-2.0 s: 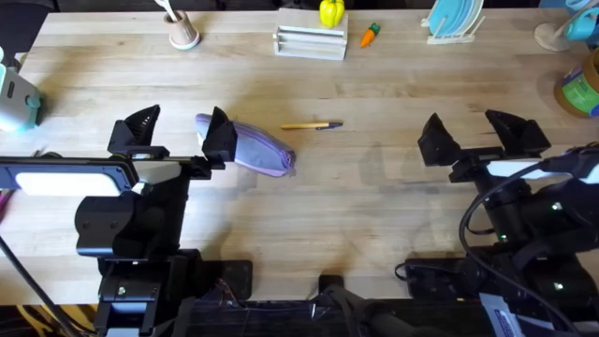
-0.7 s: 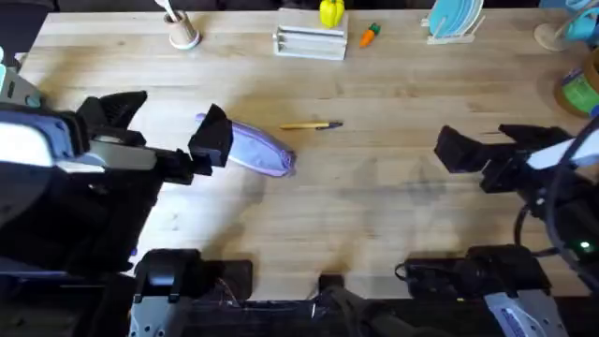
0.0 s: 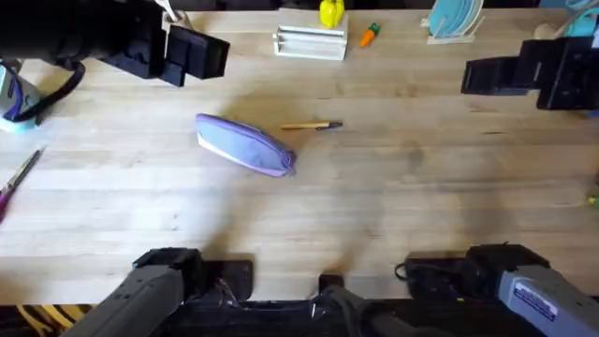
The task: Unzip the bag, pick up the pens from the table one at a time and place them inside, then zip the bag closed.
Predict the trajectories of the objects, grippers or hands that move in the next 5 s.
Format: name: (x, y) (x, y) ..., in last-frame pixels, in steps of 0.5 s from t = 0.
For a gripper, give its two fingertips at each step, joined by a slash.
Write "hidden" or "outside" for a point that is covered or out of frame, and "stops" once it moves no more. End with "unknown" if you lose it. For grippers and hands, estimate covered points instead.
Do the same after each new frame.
robot's left gripper: (151, 22)/(214, 47) (168, 56)/(217, 94) (139, 71)/(173, 117) (164, 88)/(174, 136) (198, 96)/(195, 140) (205, 96)/(202, 139) (204, 92)/(201, 136) (217, 102)/(213, 141) (216, 124)/(216, 124) stops
robot's right gripper: (471, 79)/(534, 80) (472, 77)/(535, 79) (472, 77)/(535, 79) (472, 77)/(535, 79) (474, 66)/(538, 68) (474, 66)/(538, 68) (474, 66)/(538, 68) (464, 71)/(524, 73) (462, 71)/(520, 76) (395, 86)/(437, 99) (309, 130)/(347, 124)

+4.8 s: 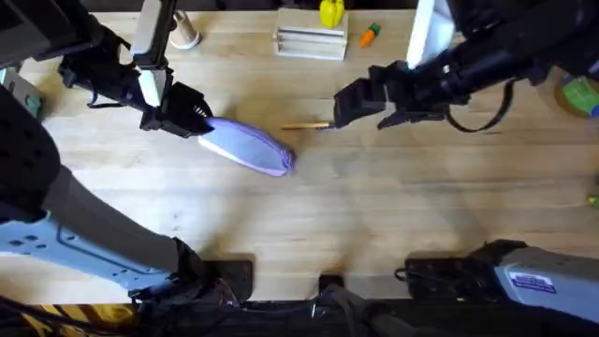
purple zippered pencil bag: (246, 146) (246, 146) (246, 146) (246, 146) (247, 144) (252, 136) (256, 128) (260, 126) (264, 125) (246, 113) (216, 117)
robot's left gripper: (216, 125)/(216, 125) (216, 125)/(216, 125) (216, 125)/(216, 125) (216, 125)/(216, 125) (216, 125)/(216, 125) (216, 125)/(216, 125) (219, 124)/(219, 124) (226, 121)/(226, 122) (229, 121)/(229, 121) (216, 126)/(216, 126) (207, 135)/(207, 135)
robot's right gripper: (341, 119)/(381, 122) (280, 155)/(316, 140) (271, 163)/(290, 152) (280, 159)/(283, 158) (281, 159)/(282, 158) (279, 148)/(279, 148) (285, 119)/(285, 119) (306, 109)/(306, 109) (309, 109)/(309, 109) (263, 78)/(264, 78) (195, 82)/(195, 82)

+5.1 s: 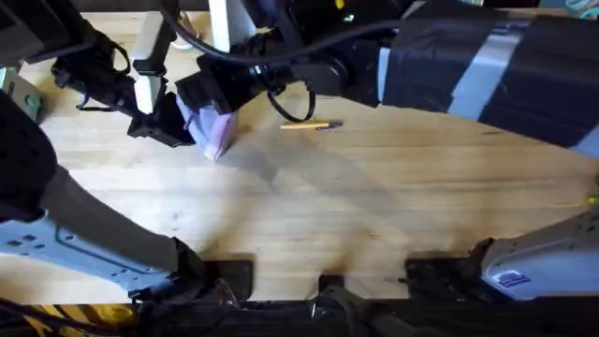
purple zippered pencil bag: (210, 119) (221, 113) (251, 126) stops
robot's left gripper: (206, 136)/(206, 136) (209, 134)/(209, 135) (218, 129)/(218, 129) stops
robot's right gripper: (187, 92)/(187, 92) (167, 93)/(212, 76) (275, 22)/(320, 26) (304, 33)/(346, 39) (309, 93)/(327, 59) (317, 98)/(317, 56) (308, 113)/(300, 73) (296, 113)/(287, 71) (296, 110)/(292, 92) (294, 102)/(293, 102) (292, 80)/(292, 80)

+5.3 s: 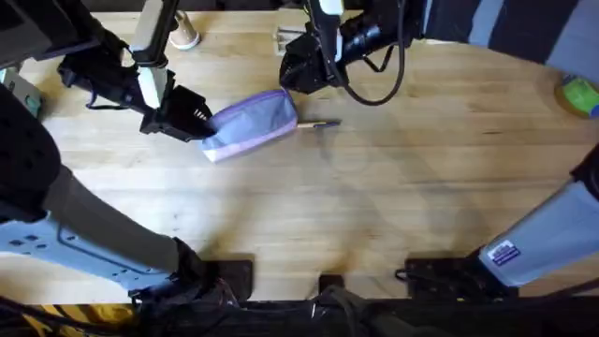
robot's right gripper: (279, 82)/(279, 81) (245, 96)/(245, 96) (303, 89)/(296, 43) (307, 103)/(299, 61) (298, 108)/(290, 81) (292, 105)/(288, 92) (291, 101)/(290, 96) (293, 96)/(293, 96) (293, 83)/(292, 83) (282, 80)/(282, 80) (240, 97)/(240, 97)

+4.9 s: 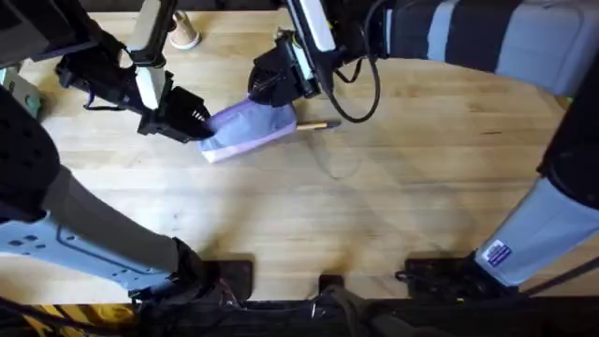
purple zippered pencil bag: (248, 126) (237, 121) (241, 124) (246, 127) stops
robot's right gripper: (249, 96)/(249, 95) (201, 100)/(201, 99) (185, 145)/(185, 145) (203, 140)/(196, 125) (271, 120)/(264, 79) (289, 114)/(289, 78) (260, 78)/(259, 26) (254, 75)/(252, 31) (258, 83)/(258, 83) (257, 100)/(257, 100) (251, 108)/(251, 108)

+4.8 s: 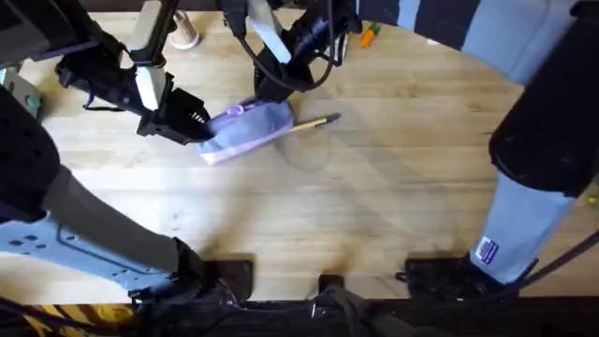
robot's left gripper: (216, 133)/(216, 133) (216, 130)/(216, 135) (220, 114)/(212, 153) (147, 64)/(155, 121) (124, 51)/(146, 116) stops
robot's right gripper: (254, 97)/(254, 96) (250, 116)/(249, 116) (249, 117)/(249, 117) (249, 117)/(249, 117) (249, 118)/(249, 117) (255, 137)/(245, 100) (256, 138)/(245, 101) (247, 123)/(239, 78) (289, 116)/(286, 66) (305, 92)/(314, 47) (280, 83)/(282, 34)

